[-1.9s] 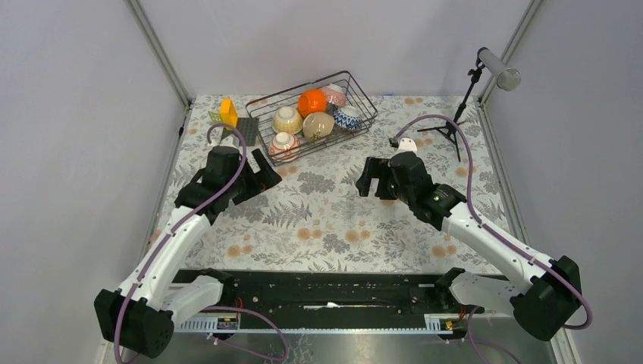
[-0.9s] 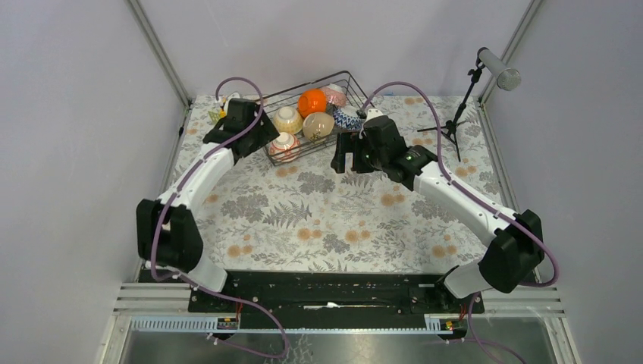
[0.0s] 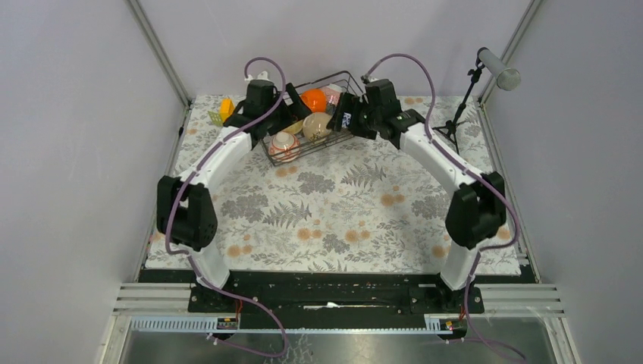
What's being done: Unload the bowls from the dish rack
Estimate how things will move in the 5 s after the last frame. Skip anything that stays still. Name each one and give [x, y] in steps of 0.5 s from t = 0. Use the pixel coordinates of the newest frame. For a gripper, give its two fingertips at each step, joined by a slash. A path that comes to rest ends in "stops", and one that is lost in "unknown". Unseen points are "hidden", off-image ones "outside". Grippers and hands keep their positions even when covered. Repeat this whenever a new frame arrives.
robot's left gripper: [288, 123]/[310, 111] [258, 140]/[277, 123] [248, 154]/[267, 136] [250, 156]/[269, 138] [250, 156]/[269, 138] [250, 156]/[269, 138] [251, 154]/[269, 136] [250, 158]/[269, 139] [250, 158]/[269, 140] [254, 157]/[272, 139] [258, 156]/[277, 138]
robot's right gripper: [328, 127]/[351, 132] [315, 116]/[338, 123] [316, 116]/[338, 123] [312, 115]/[335, 121] [312, 116]/[333, 121] [313, 117]/[332, 122] [311, 116]/[330, 121] [308, 115]/[326, 120] [304, 107]/[322, 110] stops

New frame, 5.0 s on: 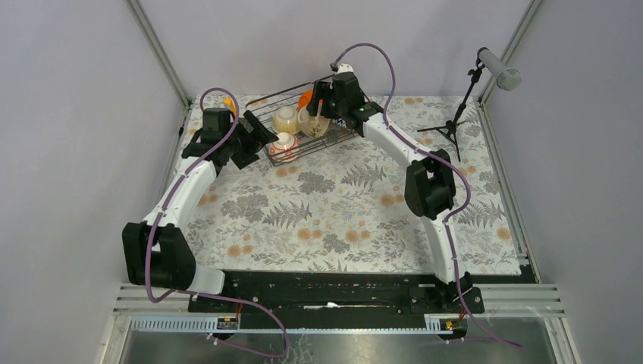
beige bowl with white inside: [313, 122] [306, 126] [304, 127] [304, 127] [305, 127] [305, 127] [303, 108] [265, 133] [226, 161] [221, 171] [225, 172]
robot's left gripper: [258, 156]/[276, 138] [258, 156]/[277, 138] [266, 140]/[279, 129] [280, 132]/[293, 128] [283, 128]/[294, 126] [288, 128]/[289, 128] [284, 112]/[284, 112] [250, 119]/[251, 118] [203, 179]/[204, 178] [210, 187]/[210, 187] [209, 187]/[215, 177]
robot's right gripper: [308, 107]/[327, 109] [312, 86]/[328, 87] [317, 94]/[333, 95] [328, 115]/[345, 117] [347, 101]/[367, 101] [354, 107]/[374, 107] [354, 111]/[375, 112] [353, 120]/[374, 122] [354, 129]/[374, 131] [353, 130]/[373, 132] [351, 131]/[379, 133]

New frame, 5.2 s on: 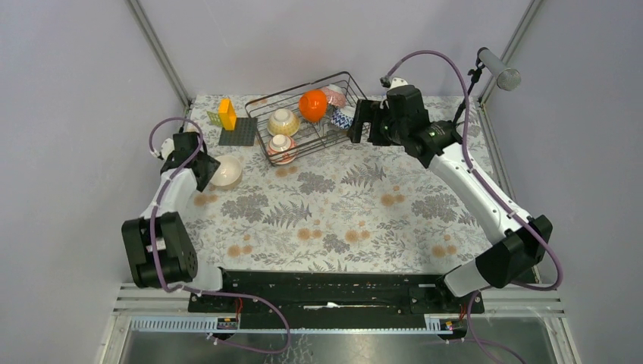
black wire dish rack: [310, 119] [310, 119] [310, 119] [311, 119] [311, 119] [313, 122] [317, 131] [319, 135] stops
blue zigzag bowl with red patterned inside: [347, 119] [347, 119] [347, 119] [347, 119] [347, 119] [348, 122] [352, 130] stops
pink bowl with dark floral inside: [334, 97] [334, 97] [334, 97] [334, 97] [334, 97] [335, 98] [338, 105] [340, 109] hidden hidden hidden
orange bowl: [313, 106] [313, 106] [313, 106] [313, 106] [313, 106] [315, 109] [318, 117] [320, 123] stops
yellow checked bowl: [284, 123] [284, 123] [284, 123] [284, 123] [284, 123] [286, 127] [288, 137] stops
white bowl with red pattern: [281, 150] [281, 150] [281, 150] [282, 150] [282, 150] [285, 155] [287, 165] stops
robot's left gripper: [205, 182]/[214, 168] [217, 166]/[232, 144] [231, 164]/[246, 143] [252, 136]/[259, 128] [256, 138]/[257, 137] [265, 144]/[265, 144] [264, 157]/[264, 157] [259, 167]/[283, 156] [260, 178]/[283, 162] stops
robot's right gripper: [348, 133]/[376, 135] [334, 121]/[362, 124] [343, 129]/[370, 132] [343, 130]/[369, 133] [345, 130]/[371, 133] [346, 130]/[372, 132] [339, 137]/[364, 130] [341, 146]/[362, 130] [340, 142]/[358, 123] [345, 143]/[361, 125] [348, 139]/[361, 124]

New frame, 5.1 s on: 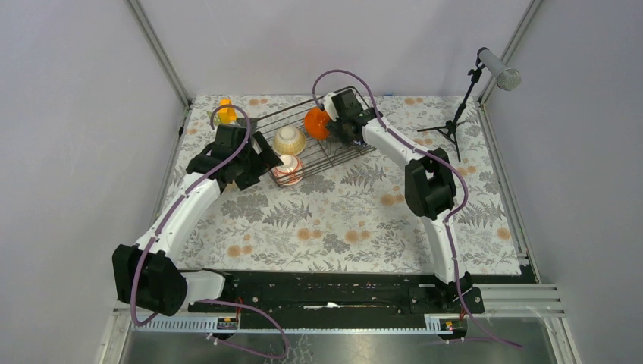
blue zigzag bowl with red patterned inside: [354, 133] [353, 129] hidden hidden [384, 164] [385, 173] [384, 176] [387, 177] [393, 177] [401, 169] [410, 157]
robot's left gripper: [259, 179]/[281, 163] [260, 173]/[282, 157] [262, 172]/[284, 155] [263, 171]/[285, 155] [265, 167]/[287, 150] [266, 163]/[288, 147] [266, 161]/[289, 146] [265, 163]/[288, 148] [263, 161]/[287, 147] stops
robot's right gripper: [348, 139]/[362, 124] [344, 127]/[359, 112] [345, 109]/[364, 97] [365, 133]/[387, 129] [373, 162]/[394, 163] [376, 165]/[394, 169] [377, 164]/[396, 171] [384, 173]/[405, 180] [400, 177]/[414, 182] [417, 174]/[417, 174] [428, 161]/[431, 163]

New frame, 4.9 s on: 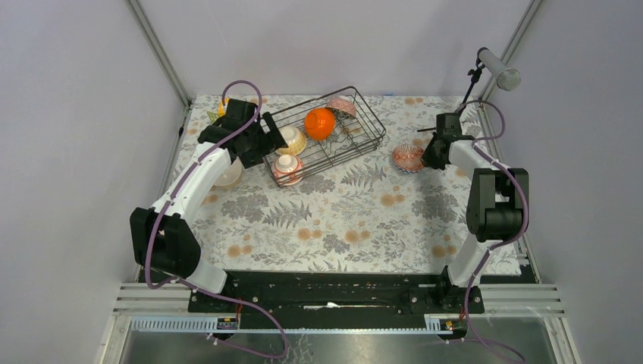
robot's left gripper: [263, 160]/[286, 145] [253, 155]/[277, 140] [233, 153]/[258, 138] [216, 163]/[239, 144] [215, 161]/[239, 144] [235, 161]/[257, 146] [250, 157]/[271, 143] [253, 156]/[274, 144] stops
robot's right gripper: [426, 164]/[427, 164] [428, 159]/[437, 164] [410, 148]/[426, 154] [364, 124]/[390, 118] [352, 120]/[376, 112] [346, 114]/[369, 103] [347, 117]/[368, 102] [347, 113]/[365, 99] [344, 111]/[355, 101] [357, 99]/[357, 99] [357, 95]/[357, 95]

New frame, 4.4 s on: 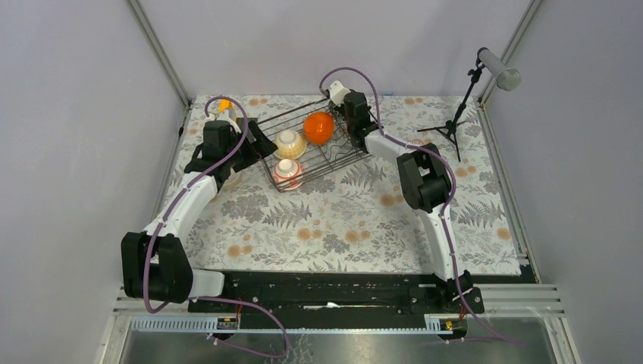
pink bowl with dark floral inside: [344, 109] [346, 103] [349, 97] [352, 89] [383, 108] [402, 138] [415, 142] [415, 149] stops
robot's right gripper: [357, 101]/[357, 101] [357, 97]/[357, 96] [362, 87]/[362, 87] [371, 88]/[371, 88] [404, 110]/[404, 110] [417, 150]/[417, 150] [427, 155]/[427, 155] [425, 165]/[425, 165] [422, 159]/[427, 164] [421, 156]/[431, 167] [407, 137]/[422, 147]

